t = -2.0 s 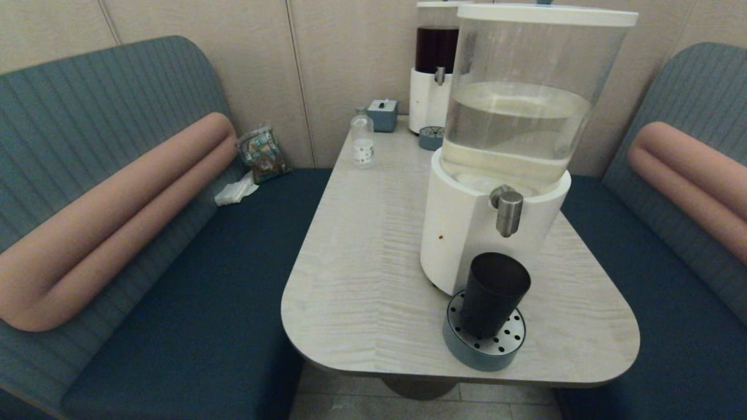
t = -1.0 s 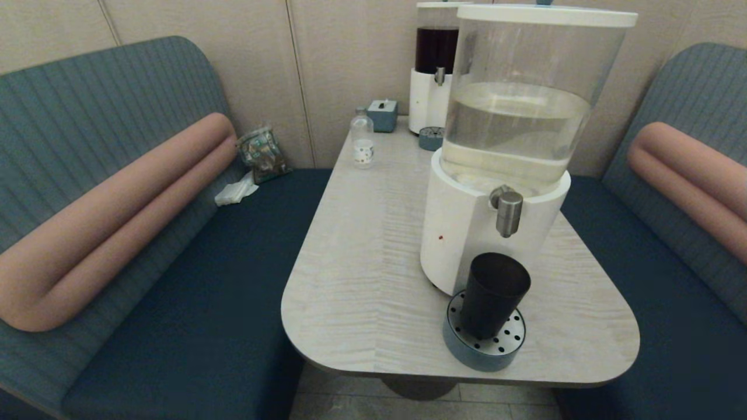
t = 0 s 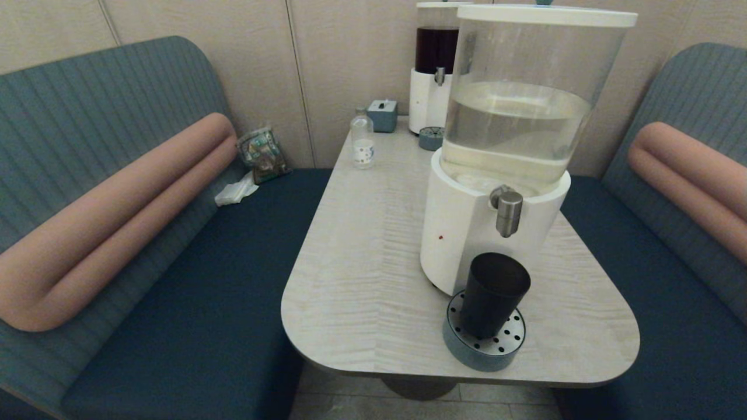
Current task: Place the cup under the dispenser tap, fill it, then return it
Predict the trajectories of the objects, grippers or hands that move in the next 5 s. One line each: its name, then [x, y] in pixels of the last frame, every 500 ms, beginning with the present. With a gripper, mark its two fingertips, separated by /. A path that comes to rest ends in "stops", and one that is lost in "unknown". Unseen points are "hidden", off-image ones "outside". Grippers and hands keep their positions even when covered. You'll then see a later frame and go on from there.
robot's left gripper: outside outside outside [193, 216]/[215, 228] [309, 270]/[327, 321] [364, 265]/[385, 320] [412, 258]/[439, 312] [442, 263]/[471, 315] [453, 262]/[486, 311] [462, 256]/[497, 305] [478, 260]/[516, 311]

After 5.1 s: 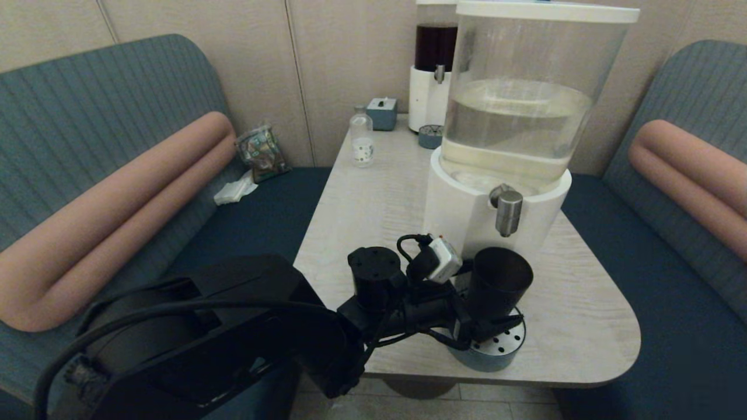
black cup: [496, 289] [497, 289] [493, 287] [498, 298] [474, 291] [421, 264] [365, 230] [345, 221] [343, 225] stops
robot's left gripper: [481, 262]/[519, 313] [487, 256]/[527, 305] [496, 265]/[520, 294] [500, 276]/[525, 305] [481, 274]/[508, 303] [427, 248]/[450, 269] [360, 212]/[381, 225] [345, 206]/[364, 215] [343, 214]/[362, 222] [338, 211]/[365, 223] [332, 218]/[363, 232]

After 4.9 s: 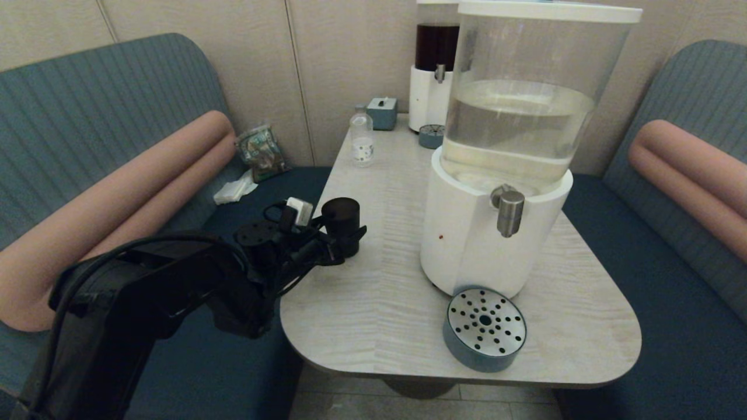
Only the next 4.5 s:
robot's left gripper: [334, 213]/[365, 226] [323, 228]/[357, 243] [295, 234]/[334, 251] [201, 189]/[225, 198] outside outside outside outside stops

